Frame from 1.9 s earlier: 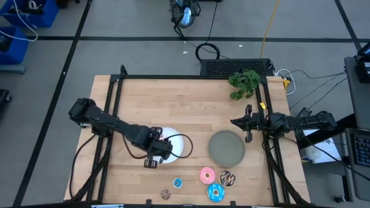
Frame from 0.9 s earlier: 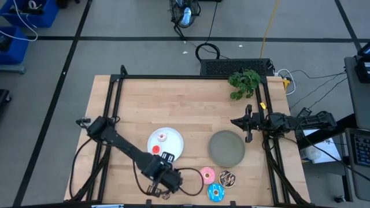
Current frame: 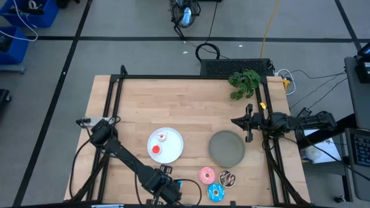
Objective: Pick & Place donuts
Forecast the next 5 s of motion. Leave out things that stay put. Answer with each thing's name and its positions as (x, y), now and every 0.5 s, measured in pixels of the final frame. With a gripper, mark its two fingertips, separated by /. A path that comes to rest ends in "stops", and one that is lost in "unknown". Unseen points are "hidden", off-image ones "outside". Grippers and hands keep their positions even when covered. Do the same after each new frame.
robot's left gripper: (164, 190)/(164, 190) (168, 194)/(166, 197) (173, 191)/(167, 204) (170, 188)/(165, 201) (169, 187)/(165, 201) (169, 187)/(165, 200) (168, 187)/(164, 200) (168, 188)/(164, 199) (167, 188)/(165, 195) (164, 182)/(162, 192) (171, 159)/(170, 167)

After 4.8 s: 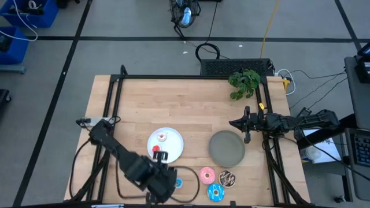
robot's left gripper: (166, 174)/(165, 182) (178, 138)/(178, 145) (176, 135)/(175, 142) (175, 136)/(174, 142) (170, 137)/(169, 143) (171, 138)/(170, 143) (171, 138)/(170, 144) (171, 137)/(170, 142) (170, 139)/(169, 145) (171, 135)/(169, 145) (172, 135)/(170, 145)

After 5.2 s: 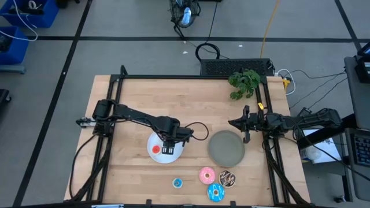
robot's left gripper: (172, 135)/(171, 142) (166, 140)/(166, 141) (168, 152)/(168, 152) (169, 160)/(169, 160) (176, 167)/(176, 167) (180, 171)/(180, 171) (182, 181)/(182, 182) (184, 181)/(184, 181) (188, 178)/(183, 189) (184, 178)/(177, 191) (182, 176)/(176, 190)

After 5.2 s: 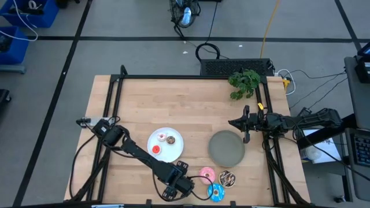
robot's left gripper: (182, 177)/(176, 191) (181, 180)/(176, 191) (180, 182)/(177, 188) (185, 168)/(182, 175) (179, 151)/(177, 157) (179, 152)/(178, 156) (174, 144)/(173, 149) (169, 144)/(169, 149) (171, 146)/(171, 150) stops

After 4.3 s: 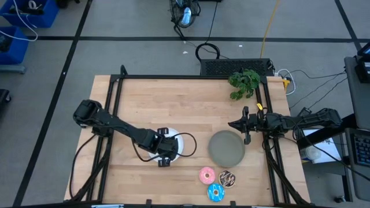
robot's left gripper: (172, 146)/(172, 151) (171, 148)/(171, 153) (171, 148)/(171, 153) (171, 149)/(171, 153) (171, 149)/(171, 153) (171, 149)/(171, 153) (171, 148)/(171, 155) (172, 148)/(171, 158) (172, 146)/(171, 158) (175, 147)/(174, 158) (169, 154)/(169, 154)

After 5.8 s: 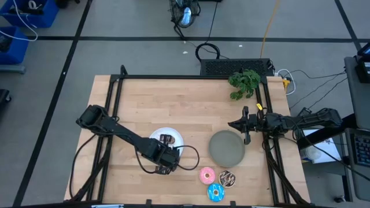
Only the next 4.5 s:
robot's left gripper: (170, 154)/(170, 154) (161, 148)/(161, 148) (149, 145)/(149, 145) (148, 142)/(148, 142) (148, 141)/(148, 142) (147, 140)/(147, 140) (147, 140)/(147, 140) (147, 134)/(147, 135) (147, 133)/(147, 134) (147, 128)/(147, 129)

